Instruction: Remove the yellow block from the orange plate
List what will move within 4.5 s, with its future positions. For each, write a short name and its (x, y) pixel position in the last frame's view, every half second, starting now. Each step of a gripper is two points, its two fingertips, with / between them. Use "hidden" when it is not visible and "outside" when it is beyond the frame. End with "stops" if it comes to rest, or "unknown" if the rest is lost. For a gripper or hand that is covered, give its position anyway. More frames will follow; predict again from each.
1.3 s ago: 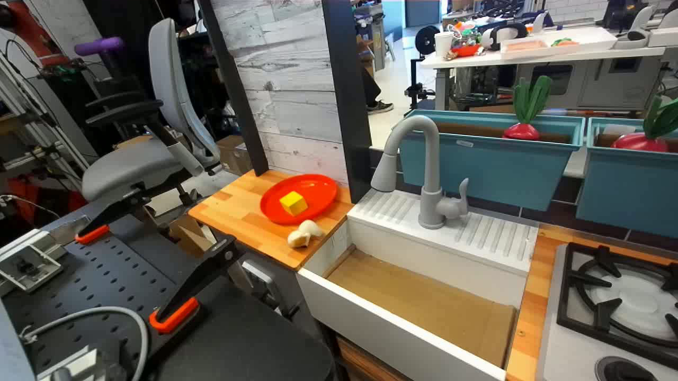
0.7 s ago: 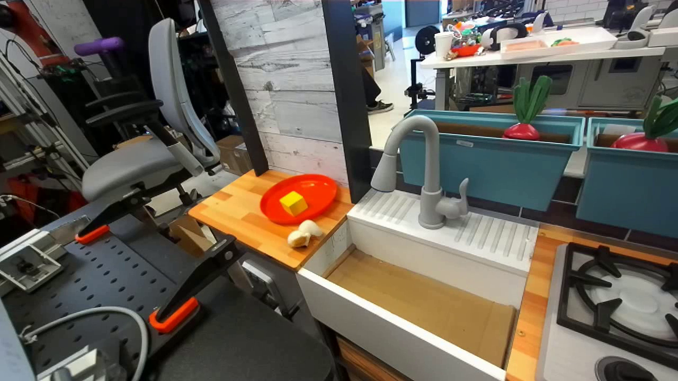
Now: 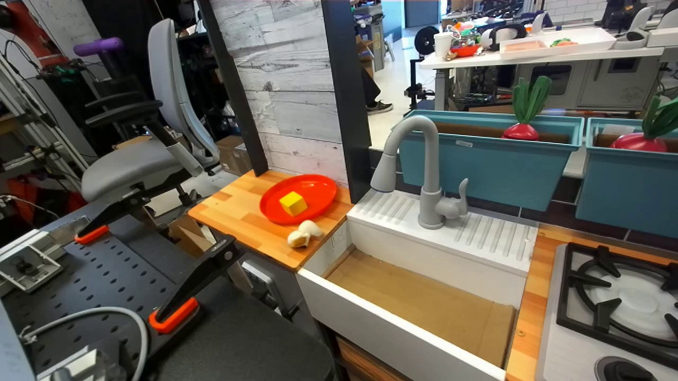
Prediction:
yellow block: (293, 203) (293, 203) (293, 203) (293, 203) (293, 203) (289, 197) (277, 187) (247, 179) (228, 198) (230, 205)
gripper: outside (240, 110)/(195, 111) (273, 184)/(234, 180) (297, 204)/(266, 196) (305, 207)/(279, 199) (303, 205)/(291, 201) (294, 191)/(282, 188) (258, 181)/(245, 179) (241, 204)/(228, 203) (248, 202)/(223, 202)

